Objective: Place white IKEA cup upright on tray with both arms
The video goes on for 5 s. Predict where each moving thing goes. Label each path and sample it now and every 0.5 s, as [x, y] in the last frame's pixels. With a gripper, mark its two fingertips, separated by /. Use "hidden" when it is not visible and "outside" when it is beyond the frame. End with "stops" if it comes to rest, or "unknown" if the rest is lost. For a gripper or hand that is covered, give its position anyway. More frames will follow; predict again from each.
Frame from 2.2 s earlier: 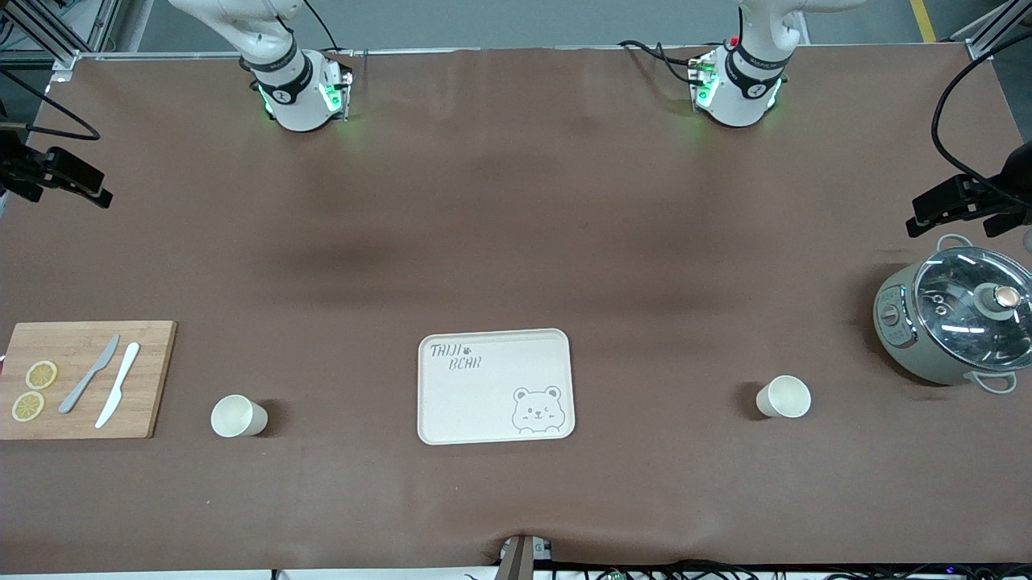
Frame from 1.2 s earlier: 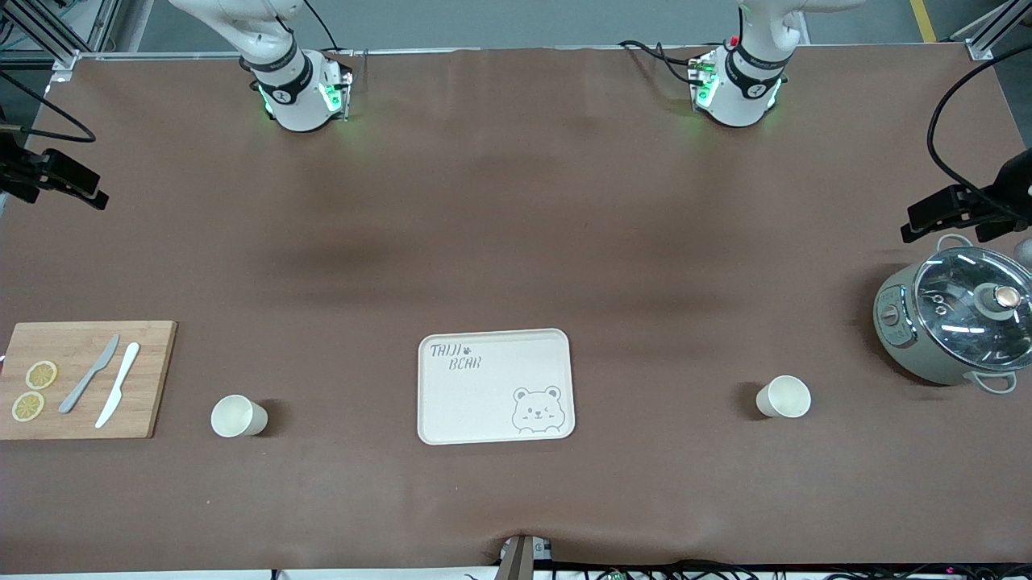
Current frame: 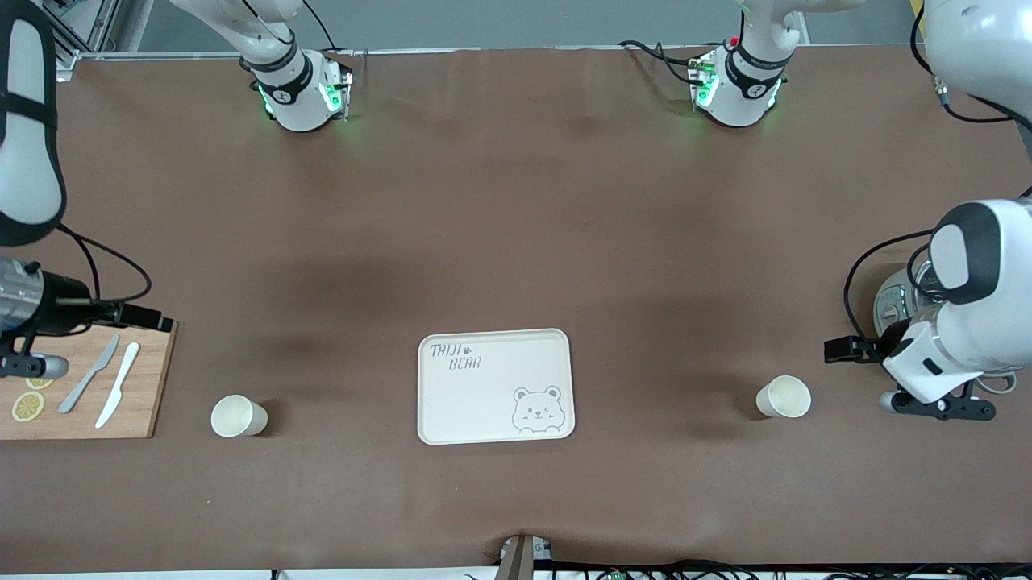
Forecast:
white cup: [784, 396] [784, 396] [784, 396] [784, 396] [784, 396] [785, 393] [782, 397] [746, 401] [676, 392] [624, 387] [584, 382]
robot's left gripper: [827, 359]/[881, 364] [812, 389]/[863, 394] [796, 395]/[844, 399] [785, 393]/[830, 397] [785, 392]/[820, 397] [798, 396]/[800, 396] [798, 401]/[799, 402] [764, 406]/[765, 406] [693, 395]/[695, 395] [628, 382]/[630, 382] [596, 385]/[598, 385]
robot's right gripper: [124, 323]/[170, 327] [142, 373]/[186, 376] [159, 392]/[203, 390] [162, 405]/[206, 404] [180, 413]/[223, 411] [184, 416]/[226, 414] [186, 423]/[228, 420] [191, 423]/[232, 420] [196, 424]/[237, 421] [207, 425]/[234, 422] [222, 424]/[227, 424]

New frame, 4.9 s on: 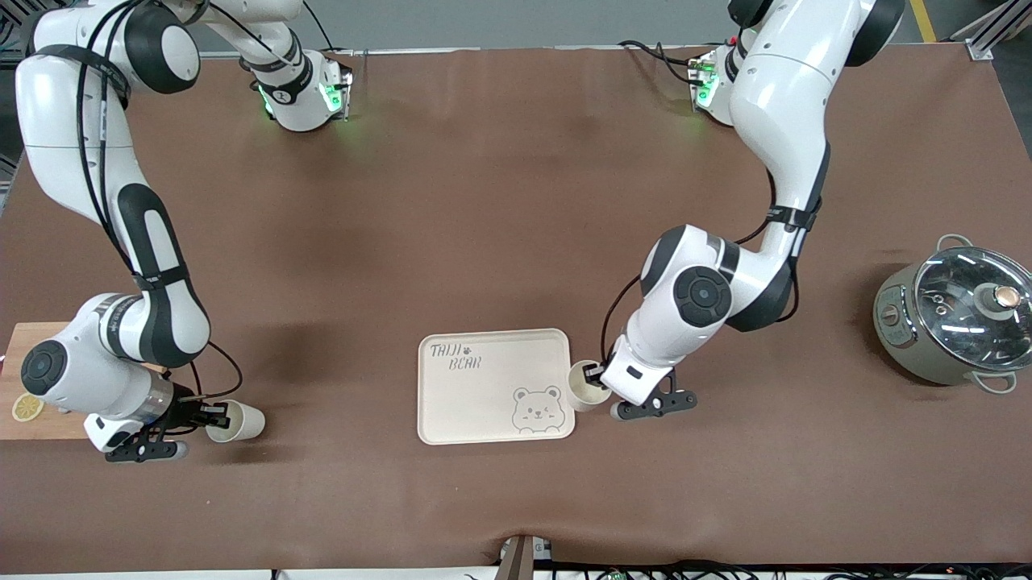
white cup: [235, 420] [251, 417] [266, 414] [305, 408] [358, 401] [412, 393] [431, 390] [439, 388] stops
white cup: [589, 383] [569, 379] [550, 374] [541, 373] stops
robot's left gripper: [602, 384]/[604, 383] [576, 385]/[577, 385] [554, 373]/[556, 373] [553, 369]/[555, 369] [541, 370]/[566, 364] [545, 378]/[588, 367] [600, 385]/[649, 375] [667, 371]/[720, 363] [742, 346]/[798, 342] [791, 306]/[849, 302] [841, 272]/[900, 270]
robot's right gripper: [220, 424]/[228, 424] [226, 424]/[228, 424] [244, 416]/[245, 416] [295, 401]/[297, 401] [366, 385]/[367, 386] [412, 386]/[413, 387] [424, 388]/[426, 389] [431, 386]/[432, 386] [433, 386]/[435, 386] [433, 385]/[437, 386] [415, 380]/[447, 394]

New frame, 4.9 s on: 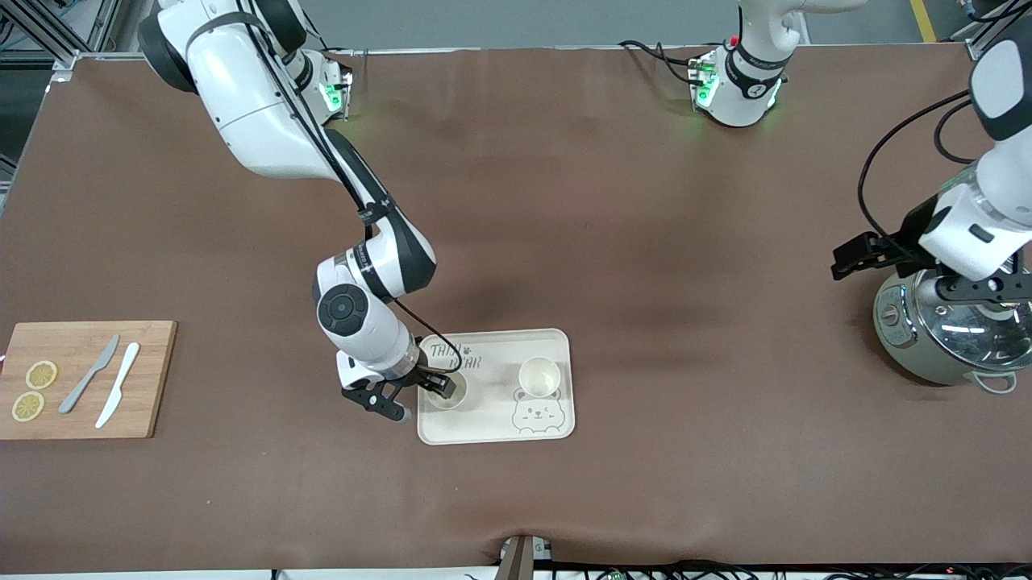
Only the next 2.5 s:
robot's left gripper: [836, 274]/[895, 272] [860, 250]/[923, 248] [883, 239]/[951, 238] stops
robot's right gripper: [417, 380]/[446, 393] [401, 361]/[442, 378] [321, 268]/[374, 285] [158, 193]/[219, 202] [32, 183]/[91, 190] [32, 186]/[92, 191]

